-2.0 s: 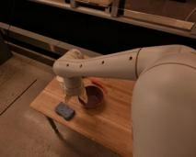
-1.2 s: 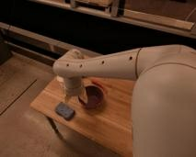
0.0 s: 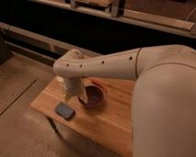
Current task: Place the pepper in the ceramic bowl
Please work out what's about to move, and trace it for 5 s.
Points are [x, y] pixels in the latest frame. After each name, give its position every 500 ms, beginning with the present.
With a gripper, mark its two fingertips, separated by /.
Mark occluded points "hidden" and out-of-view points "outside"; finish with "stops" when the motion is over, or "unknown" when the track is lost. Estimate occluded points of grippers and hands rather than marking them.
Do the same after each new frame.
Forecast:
robot's right gripper: [68, 103]/[87, 101] [63, 100]/[82, 98] [61, 90]/[79, 87] [71, 80]/[89, 78] [85, 78]/[103, 77] [88, 78]/[106, 79] [90, 82]/[107, 77] [93, 84]/[108, 74] [96, 80]/[113, 73] [106, 77]/[122, 69] [101, 79]/[114, 69]

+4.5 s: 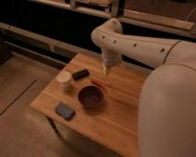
red chili pepper: [99, 86] [99, 86] [99, 86] [99, 86] [99, 86] [99, 86] [99, 86] [99, 86] [99, 85] [100, 84] [102, 81]
robot's right gripper: [106, 77]/[122, 69] [101, 79]/[114, 69] [103, 79]/[115, 69] [100, 80]/[111, 71] [100, 83]/[111, 74] [99, 84]/[109, 75] [97, 85]/[107, 77] [97, 88]/[107, 80] [97, 89]/[108, 81] [100, 88]/[104, 84] [104, 83]/[104, 82]

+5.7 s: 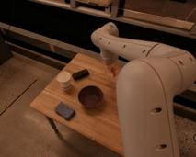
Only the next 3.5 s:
red chili pepper: [113, 71] [104, 72] [95, 75] [91, 83] [90, 90] [92, 93] [90, 93] [88, 94]
robot's right gripper: [112, 70]/[113, 70] [101, 71]/[102, 71] [93, 75]/[95, 74] [89, 81]/[90, 81] [92, 91]/[93, 91] [94, 92]/[96, 92] [86, 92]/[98, 90] [80, 93]/[100, 89]

